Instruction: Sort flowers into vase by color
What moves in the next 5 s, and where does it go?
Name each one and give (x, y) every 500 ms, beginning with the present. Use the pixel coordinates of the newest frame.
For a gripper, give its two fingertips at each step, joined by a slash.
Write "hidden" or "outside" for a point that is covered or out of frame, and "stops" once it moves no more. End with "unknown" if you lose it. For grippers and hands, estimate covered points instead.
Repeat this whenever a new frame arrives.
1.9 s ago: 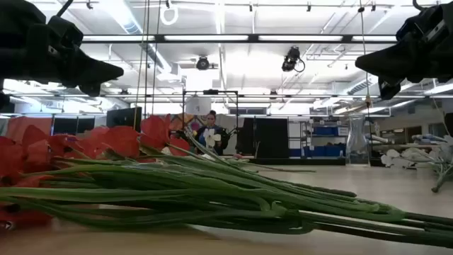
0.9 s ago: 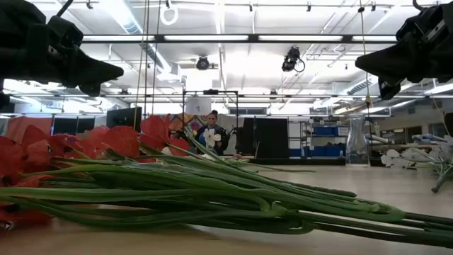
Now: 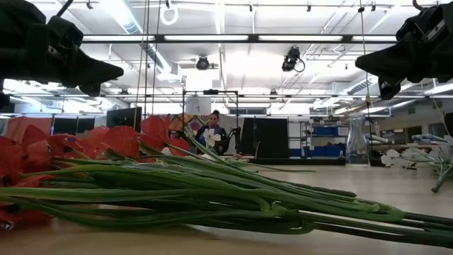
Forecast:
bunch of small white flowers: (427, 160) (427, 160) (427, 160) (427, 160) (427, 160) (427, 160) (427, 160) (424, 159) (383, 146) (305, 67) (263, 23)
robot's left gripper: (122, 73)/(121, 72) (123, 71)/(122, 70) (123, 70)/(121, 69) (125, 61)/(124, 59) (134, 67)/(134, 64) (143, 50)/(143, 47) (145, 79)/(146, 69) (143, 83)/(143, 65) (146, 91)/(148, 78) (184, 72)/(185, 62) (238, 51)/(238, 32)
robot's right gripper: (357, 63)/(355, 66) (357, 63)/(355, 66) (354, 43)/(353, 46) (349, 56)/(349, 60) (299, 55)/(303, 65) (407, 101)/(430, 108) (442, 146)/outside (422, 178)/outside (386, 163)/(391, 164) (283, 78)/(285, 80) (252, 20)/(253, 22)

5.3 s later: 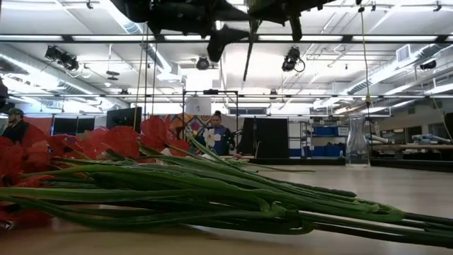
bunch of small white flowers: (254, 16) (253, 13) (252, 23) (309, 32) (331, 38) (350, 50) (350, 85) (352, 96) stops
robot's left gripper: (254, 30)/(254, 15) (261, 22)/(261, 21) (257, 39)/(257, 37) (228, 70)/(232, 57) (214, 60)/(218, 49) (208, 68)/(213, 59) (198, 79)/(204, 70) (181, 91)/(188, 83) (166, 98)/(173, 92) (155, 120)/(159, 114) (151, 122)/(151, 117)
robot's right gripper: (248, 13)/(249, 16) (247, 11)/(249, 17) (248, 19)/(248, 20) (304, 40)/(305, 40) (338, 46)/(338, 46) (346, 59)/(347, 59) (339, 90)/(349, 91) (358, 96)/(371, 98) (358, 94)/(372, 98) (354, 93)/(370, 97) (257, 81)/(270, 95)

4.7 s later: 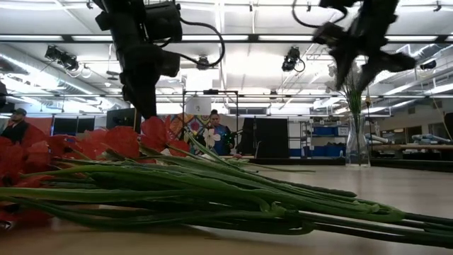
white flower bunch with long leaves: (237, 167) (237, 167) (238, 167) (238, 168) (238, 169) (238, 152) (226, 78) (225, 52) (224, 26) (224, 6) (225, 8)
robot's left gripper: (152, 122)/(154, 117) (145, 123)/(143, 119) (143, 123)/(138, 120) (148, 106)/(144, 100) (152, 90)/(151, 83) (154, 88)/(154, 79) (190, 65)/(193, 53) (212, 22)/(214, 9) (223, 13)/outside (226, 3)/(226, 2) (224, 10)/(224, 9)
robot's right gripper: (335, 92)/(351, 98) (221, 87)/(232, 102) (191, 138)/(210, 150) (198, 147)/(220, 153) (205, 163)/(221, 167) (225, 165)/(226, 165) (232, 65)/(232, 65) outside outside outside outside/(224, 15)

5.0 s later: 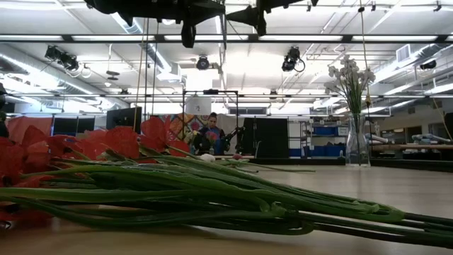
white flower bunch with long leaves: (225, 8) (223, 10) (228, 9) (268, 8) (326, 18) (351, 44) (353, 71) (355, 92) stops
robot's left gripper: (224, 10)/(224, 9) (227, 13)/(227, 13) (227, 22)/(227, 18) (211, 51)/(213, 41) (201, 49)/(204, 41) (200, 53)/(203, 45) (198, 55)/(202, 48) (192, 68)/(196, 60) (191, 69)/(194, 62) (187, 71)/(188, 63) (173, 82)/(173, 75)
robot's right gripper: outside/(224, 15) outside/(221, 6) (223, 12)/(223, 12) (266, 17)/(266, 17) (334, 17)/(334, 18) (350, 54)/(350, 53) (344, 82)/(349, 83) (365, 86)/(377, 89) (354, 84)/(368, 90) (298, 100)/(311, 108) (395, 94)/(413, 105)

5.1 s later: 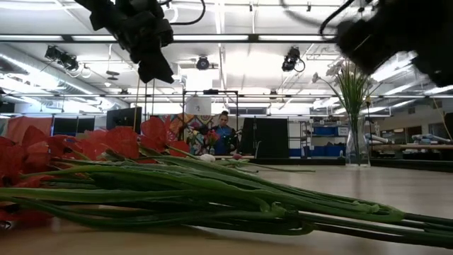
pinkish-red tulip: hidden hidden hidden hidden (433, 44) (310, 13) (259, 14) (253, 19) (244, 20) (239, 26) (238, 37)
bunch of red poppies: (209, 177) (209, 177) (207, 177) (204, 177) (200, 177) stops
robot's left gripper: (172, 82)/(172, 76) (182, 60)/(181, 50) (177, 48)/(173, 40) (181, 60)/(180, 54) (207, 43)/(206, 36) outside (253, 28)/(252, 31) (246, 48)/(245, 49) (235, 30)/(235, 30) (242, 40)/(242, 40) (243, 47)/(243, 47)
robot's right gripper: outside outside outside outside outside (283, 7)/(284, 9) (260, 7)/(261, 9) (253, 17)/(257, 24) (266, 29)/(274, 43) (253, 22)/(259, 33) (237, 29)/(242, 40)

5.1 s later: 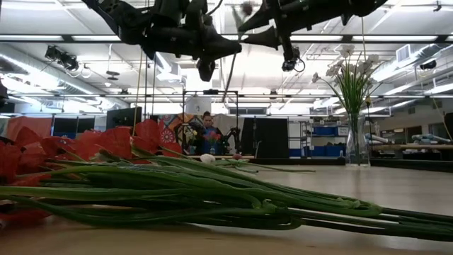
pinkish-red tulip: (238, 40) (237, 38) (272, 39) (338, 37) (357, 43) (355, 61) (353, 77) (355, 81) (356, 85) stops
robot's left gripper: (242, 47)/(242, 47) (239, 42)/(239, 42) (229, 64)/(228, 52) (221, 71)/(221, 59) (221, 73)/(222, 62) (222, 74)/(222, 62) (220, 77)/(221, 66) (218, 83)/(220, 71) (210, 99)/(213, 88) (204, 106)/(208, 96) (203, 106)/(207, 97)
robot's right gripper: (239, 30)/(244, 41) (235, 31)/(237, 36) (272, 47)/(272, 47) (340, 38)/(340, 38) (357, 37)/(357, 37) (351, 56)/(352, 56) (347, 84)/(356, 85) (377, 79)/(392, 83) (321, 52)/(330, 63) (277, 70)/(284, 79) (239, 120)/(248, 128)

